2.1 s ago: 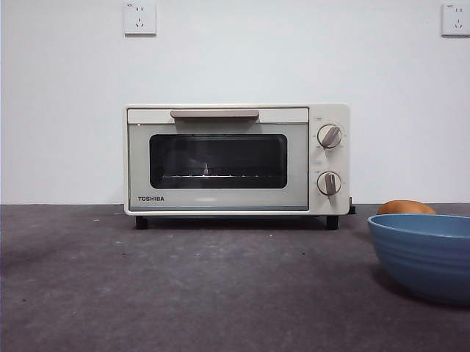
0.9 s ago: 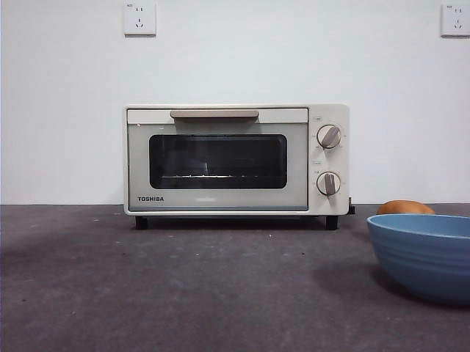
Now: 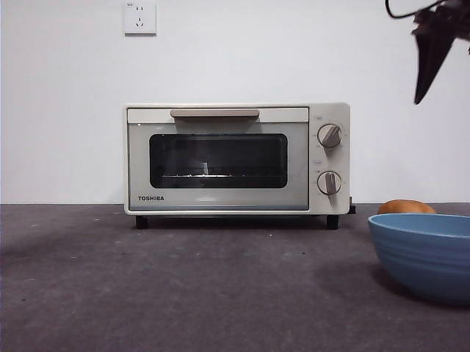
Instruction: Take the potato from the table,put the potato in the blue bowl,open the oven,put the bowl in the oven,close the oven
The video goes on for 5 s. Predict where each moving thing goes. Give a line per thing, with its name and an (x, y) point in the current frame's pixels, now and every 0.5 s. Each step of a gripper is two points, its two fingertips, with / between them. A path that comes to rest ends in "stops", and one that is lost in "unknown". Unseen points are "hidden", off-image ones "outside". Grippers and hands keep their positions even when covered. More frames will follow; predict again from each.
orange-brown potato: (407, 217) (407, 217) (408, 217) (421, 201) (455, 128) (461, 100) (449, 178) (445, 228) (444, 244) stops
left gripper: outside outside outside outside outside outside outside outside outside (37, 15)/(43, 10) (100, 44)/(104, 39)
right gripper: (416, 103)/(469, 117) (370, 179)/(436, 191) (378, 217)/(437, 226) (398, 202)/(441, 207) (429, 130)/(465, 136) (434, 99)/(466, 111) (416, 176)/(453, 181) (407, 223)/(449, 227) (404, 225)/(458, 234) (422, 117)/(461, 133) outside

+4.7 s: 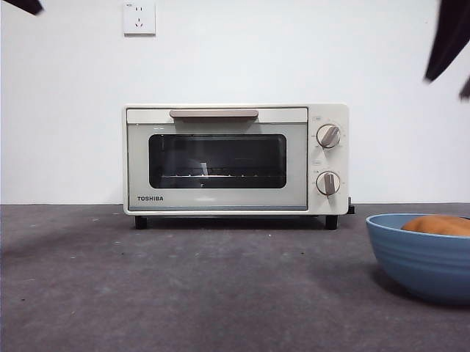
oven door with glass window: (217, 159) (217, 159) (217, 159) (217, 159) (214, 167) (209, 183) (209, 189) (209, 203) (209, 216) stops
left gripper: (37, 15)/(43, 10) (127, 56)/(132, 52) (186, 90)/(190, 87) (192, 110)/(196, 107) (195, 138)/(200, 135) (189, 189)/(195, 187) (180, 199)/(187, 197) (190, 180)/(197, 178) (198, 163)/(205, 161) outside outside

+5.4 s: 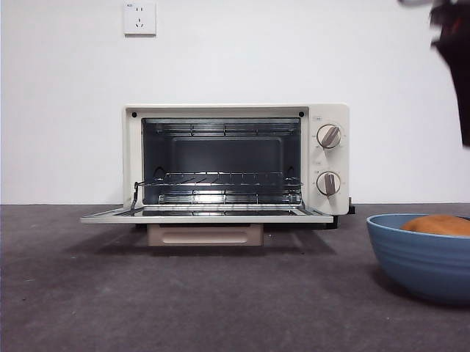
orange-brown potato: (444, 245) (444, 245) (444, 244) (444, 239) hidden hidden (241, 131) (251, 143) (253, 150) hidden hidden
blue bowl: (449, 258) (449, 258) (448, 257) (433, 235) (363, 132) (272, 122) (244, 139) (249, 152) (250, 157) (247, 158) (244, 160)
right gripper: (466, 147)/(469, 158) (468, 192)/(469, 203) (469, 243)/(469, 251) (465, 229)/(466, 231) (417, 124)/(422, 126) (316, 118)/(320, 120) (281, 138)/(284, 139) (283, 152)/(287, 153) (282, 159)/(286, 160) (279, 152)/(286, 155) (277, 140)/(289, 145)

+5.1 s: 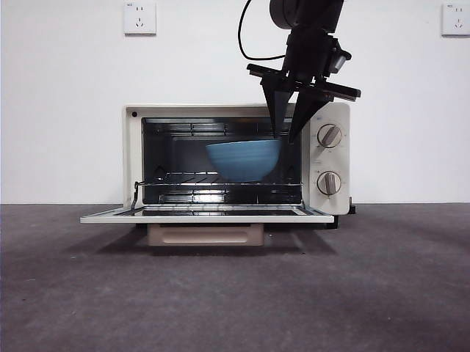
oven door with glass window: (209, 216) (209, 216) (209, 216) (209, 216) (209, 216) (209, 216) (209, 216) (209, 216) (209, 214) (211, 200) (214, 172)
left gripper: outside outside outside outside outside (57, 140)/(64, 135) (67, 232)/(74, 227) (82, 254)/(88, 249) (89, 244)/(94, 240) (99, 221)/(103, 217) (120, 163)/(123, 160)
right gripper: (276, 138)/(290, 143) (283, 141)/(299, 145) (306, 85)/(318, 87) (314, 24)/(318, 24) outside outside outside outside outside outside outside

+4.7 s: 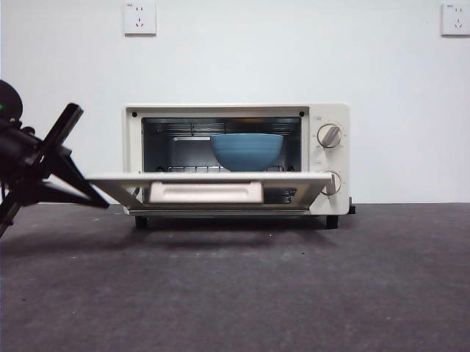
oven door with glass window: (211, 191) (215, 161) stops
left gripper: (105, 208)/(109, 205) (129, 136)/(132, 133) (131, 116)/(134, 113) (95, 46)/(99, 43) outside outside outside outside outside outside outside

